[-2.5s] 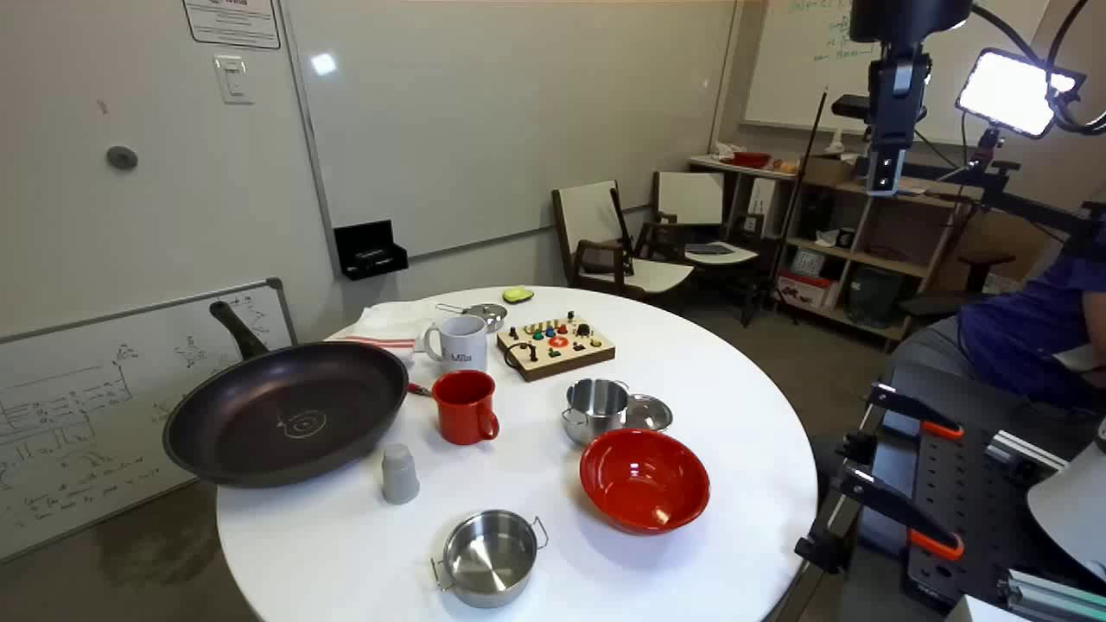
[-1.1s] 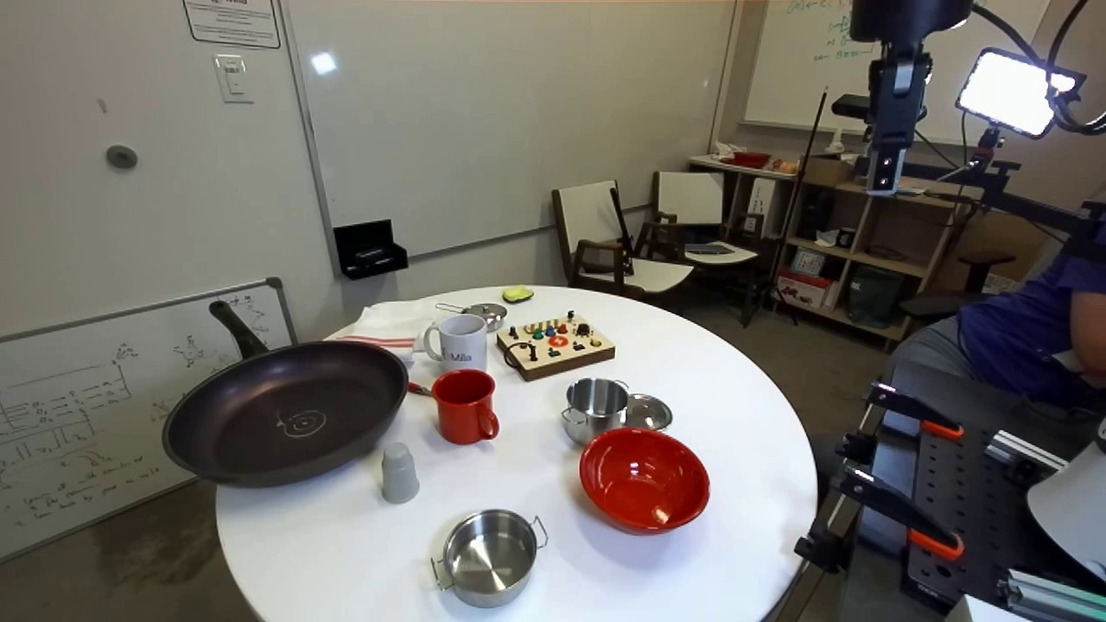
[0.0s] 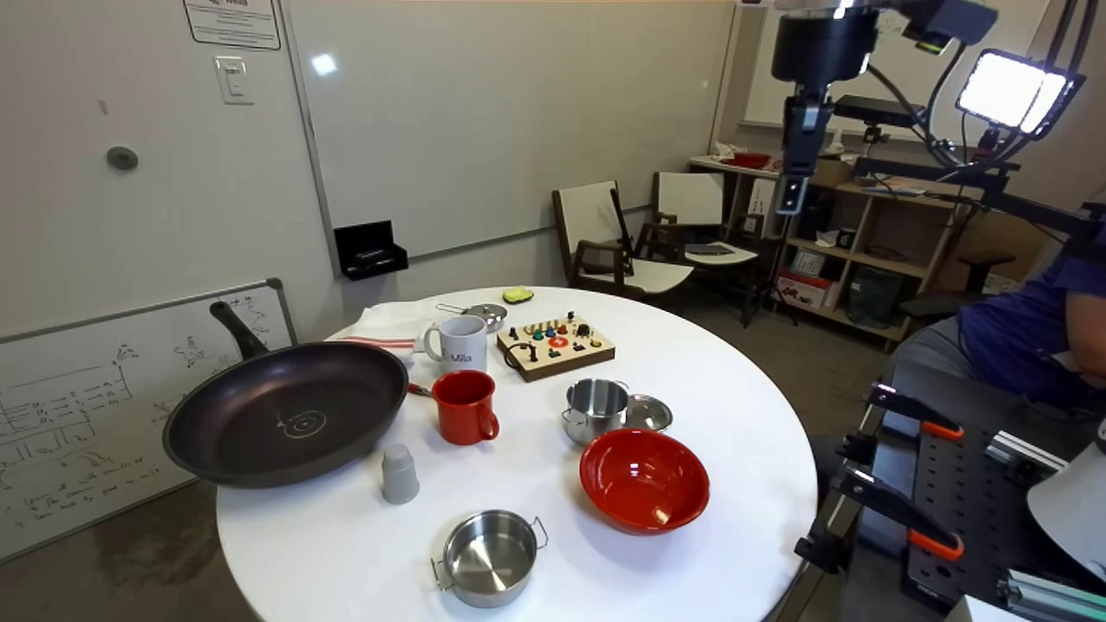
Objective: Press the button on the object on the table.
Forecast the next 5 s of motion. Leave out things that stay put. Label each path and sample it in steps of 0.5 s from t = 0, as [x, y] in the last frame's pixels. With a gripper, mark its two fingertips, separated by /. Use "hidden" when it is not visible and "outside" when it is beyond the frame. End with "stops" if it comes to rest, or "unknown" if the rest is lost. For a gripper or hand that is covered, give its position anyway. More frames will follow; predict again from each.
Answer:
gripper: [782, 176]/[780, 208] [726, 198]/[721, 231] [718, 199]/[709, 233] [659, 238]/[647, 267] [592, 265]/[580, 291] [573, 259]/[551, 285] [567, 260]/[544, 285] [567, 260]/[544, 285] [557, 260]/[549, 287] [548, 268]/[555, 290] [533, 306]/[555, 323]

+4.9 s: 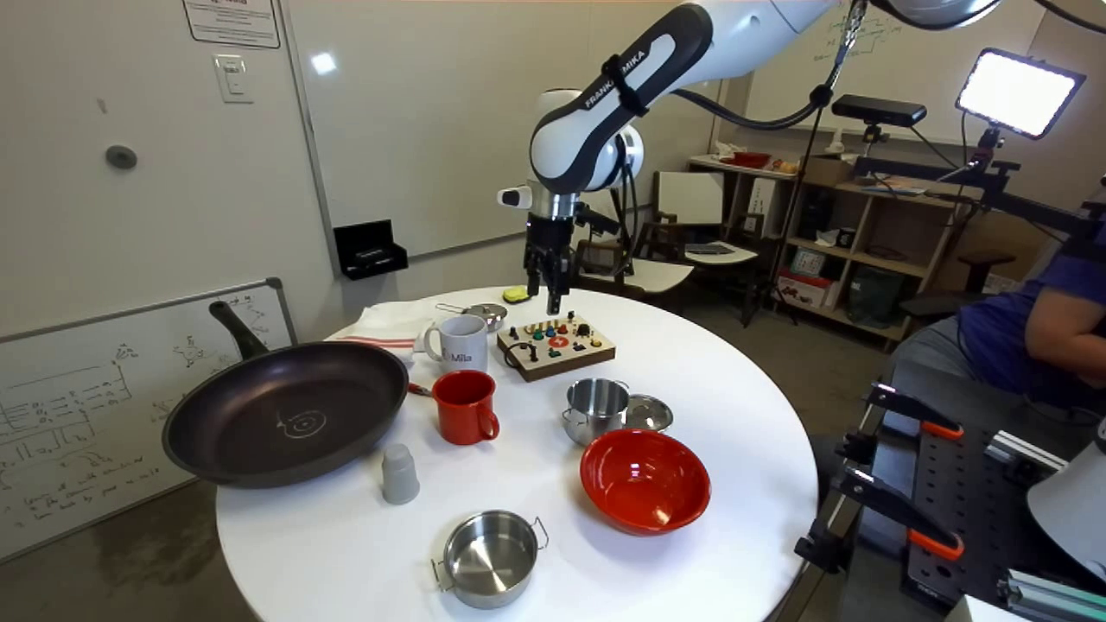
gripper: [534, 295]/[553, 314] [524, 311]/[547, 328] [514, 301]/[536, 321] [515, 305]/[536, 324] [511, 308]/[521, 318] [523, 315]/[524, 316] [528, 319]/[529, 320] [530, 328]/[532, 328] stops

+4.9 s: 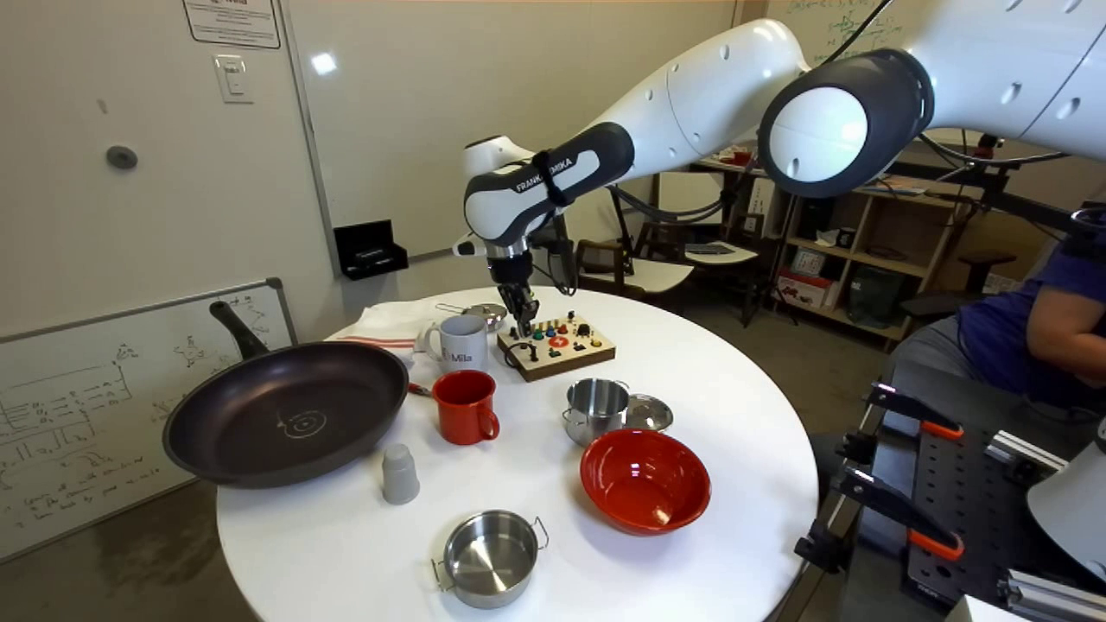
gripper: [528, 334]/[529, 335] [528, 333]/[529, 334] [528, 333]/[529, 334] [528, 336]/[530, 337] [529, 339]/[530, 340] [530, 341]/[531, 342] [530, 341]/[531, 342] [528, 341]/[530, 342] [529, 340]/[530, 341] [512, 296]/[513, 297] [533, 248]/[533, 249]

